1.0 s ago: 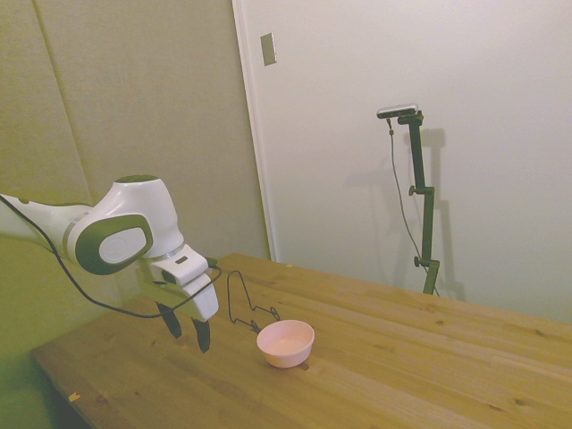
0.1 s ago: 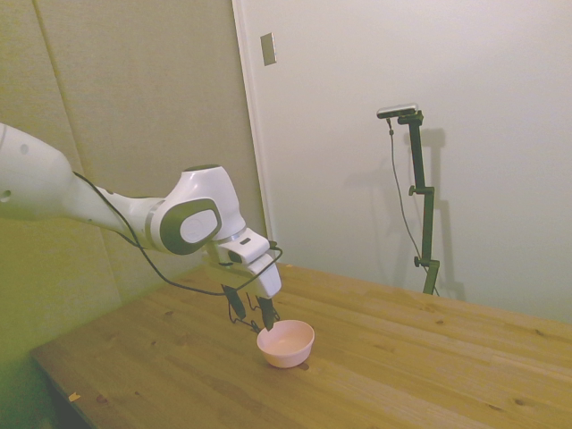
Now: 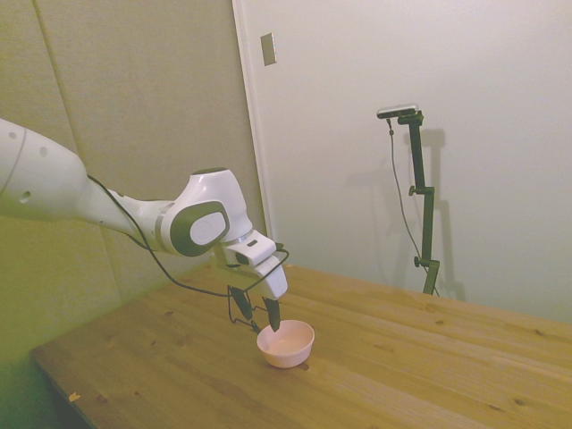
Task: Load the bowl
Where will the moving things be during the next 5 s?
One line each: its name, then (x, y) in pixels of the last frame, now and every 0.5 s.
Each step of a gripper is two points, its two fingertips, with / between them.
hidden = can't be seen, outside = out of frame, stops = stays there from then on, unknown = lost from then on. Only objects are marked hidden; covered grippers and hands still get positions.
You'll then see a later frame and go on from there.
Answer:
pink bowl: (286, 344) (286, 344) (286, 344) (291, 346) (299, 350) (293, 334) (273, 287) (256, 279) (254, 283) (252, 289) (250, 293)
robot gripper: (249, 320)/(275, 331) (259, 332)/(285, 344) (261, 339)/(286, 353) (268, 341)/(284, 352) (278, 344)/(284, 348) (273, 321)/(275, 324) (253, 273)/(256, 277) (240, 262)/(242, 265) (238, 266)/(240, 268) (235, 271)/(237, 274) (233, 276)/(235, 279)

